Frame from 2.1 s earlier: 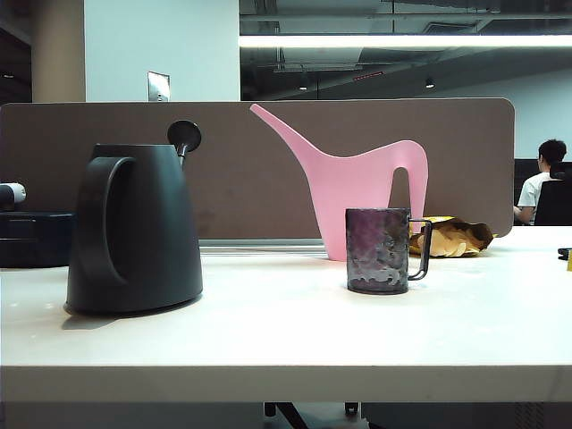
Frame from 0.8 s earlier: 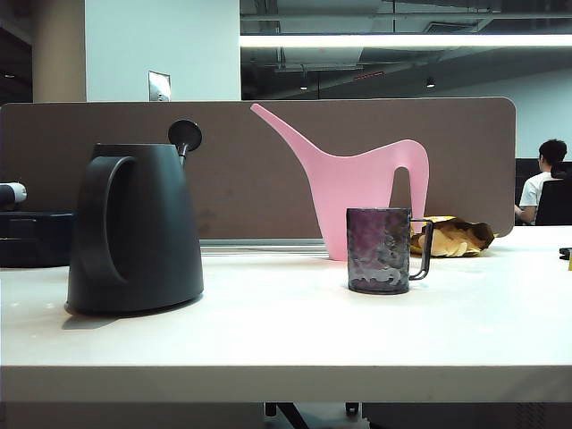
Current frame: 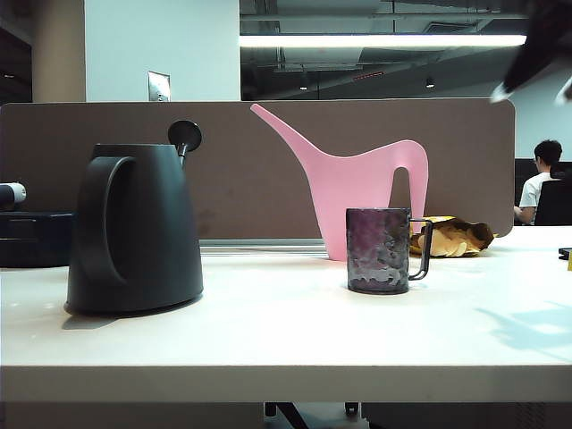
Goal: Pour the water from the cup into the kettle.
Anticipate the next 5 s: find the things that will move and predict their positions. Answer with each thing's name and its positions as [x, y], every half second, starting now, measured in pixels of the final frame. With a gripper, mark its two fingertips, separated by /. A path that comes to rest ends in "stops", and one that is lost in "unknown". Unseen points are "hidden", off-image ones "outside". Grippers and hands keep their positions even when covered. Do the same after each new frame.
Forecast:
textured gray transparent mug: [382, 250] [382, 250] [382, 250] [369, 249] [377, 240] [380, 136] [337, 40] [272, 40] [230, 75] [200, 88] [187, 97]
robot's right gripper: [502, 83]/[563, 90] [441, 204]/[501, 209] [412, 230]/[467, 238] [390, 245]/[431, 252] [401, 246]/[403, 246] [407, 147]/[409, 148] [365, 40]/[367, 41] [304, 32]/[306, 32] [257, 49]/[259, 48] [223, 60]/[225, 58] [194, 69]/[195, 67]

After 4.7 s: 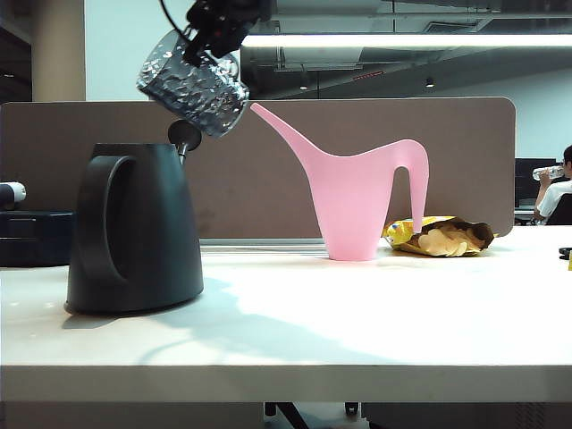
textured gray transparent mug: [193, 84] [183, 107] [178, 106] [173, 105] [176, 106] [176, 107] [174, 107] [170, 106] [177, 90] [216, 36] hidden
robot's right gripper: [210, 51]/[211, 49] [190, 68]/[191, 66] [186, 62]/[187, 60] [168, 64]/[168, 62] [173, 66]/[173, 64] [165, 68]/[165, 66] [164, 68]/[164, 66] [156, 64]/[156, 62] [164, 57]/[164, 55] outside outside

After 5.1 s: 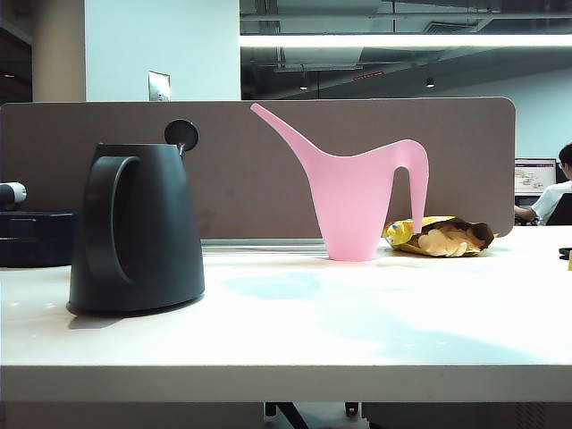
textured gray transparent mug: hidden [386, 0] [380, 82] [377, 142] [373, 202] [364, 250] stops
robot's right gripper: outside outside [417, 80]/[419, 80] [416, 175]/[418, 175] [405, 237]/[407, 237] [394, 252]/[417, 255] [399, 235]/[420, 238] [412, 230]/[434, 232] [441, 157]/[448, 158] outside outside

